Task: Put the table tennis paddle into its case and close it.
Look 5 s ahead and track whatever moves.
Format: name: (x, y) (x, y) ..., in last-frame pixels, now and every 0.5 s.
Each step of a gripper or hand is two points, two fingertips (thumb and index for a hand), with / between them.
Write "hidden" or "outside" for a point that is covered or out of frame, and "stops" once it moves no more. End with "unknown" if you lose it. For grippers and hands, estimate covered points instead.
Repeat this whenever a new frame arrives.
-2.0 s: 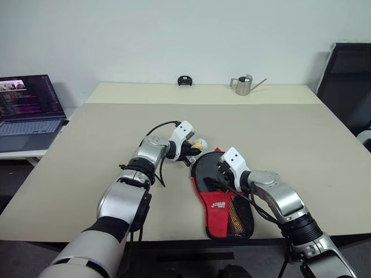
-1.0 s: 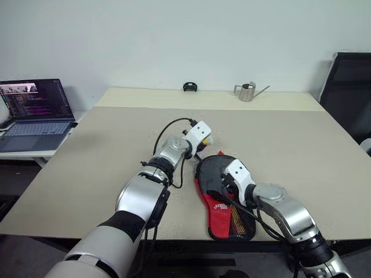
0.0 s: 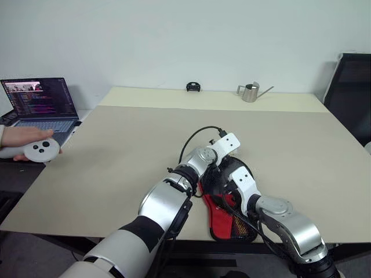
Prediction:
white plush zipper charm: (230, 151) (229, 151) (217, 143) (219, 145) (224, 144) (226, 143) (226, 143) (226, 143) (226, 143) (224, 142) (221, 142)
white VR controller: (35, 151) (14, 138) hidden hidden hidden hidden hidden hidden hidden hidden hidden
left gripper: (233, 155)/(226, 148) (232, 154)/(225, 147) (224, 150)/(215, 138) (213, 145)/(204, 130) (204, 160)/(195, 142) (224, 180)/(217, 159) (232, 187)/(225, 167) (235, 192)/(228, 170) (234, 193)/(228, 171) (234, 195)/(227, 173) (231, 194)/(225, 173)
right gripper: (210, 196)/(218, 187) (209, 196)/(217, 186) (206, 192)/(214, 182) (216, 188)/(225, 177) (231, 186)/(242, 172) (244, 178)/(257, 166) (249, 175)/(263, 164) (248, 169)/(263, 158) (230, 139)/(245, 134) (214, 140)/(227, 134) (215, 144)/(222, 138)
human hand: (53, 132)/(61, 152) (25, 118)/(43, 140) outside outside outside outside outside outside outside outside outside

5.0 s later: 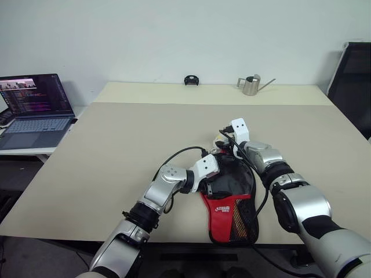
white plush zipper charm: (221, 142) (221, 141) (235, 139) (264, 152) (273, 181) (279, 210) (284, 240) (279, 261) (273, 270) (269, 273) (256, 260)
left gripper: (231, 194)/(225, 173) (232, 193)/(227, 172) (231, 194)/(226, 173) (235, 195)/(229, 173) (237, 196)/(231, 174) (238, 198)/(232, 175) (239, 199)/(234, 177) (239, 200)/(234, 177) (239, 200)/(234, 177) (239, 200)/(234, 177) (221, 201)/(216, 178)
right gripper: (215, 144)/(222, 138) (216, 143)/(222, 138) (230, 143)/(235, 137) (257, 155)/(264, 148) (271, 182)/(276, 176) (276, 213)/(282, 205) (281, 246)/(286, 235) (278, 268)/(284, 256) (271, 277)/(273, 262) (261, 277)/(255, 253) (254, 226)/(256, 205)

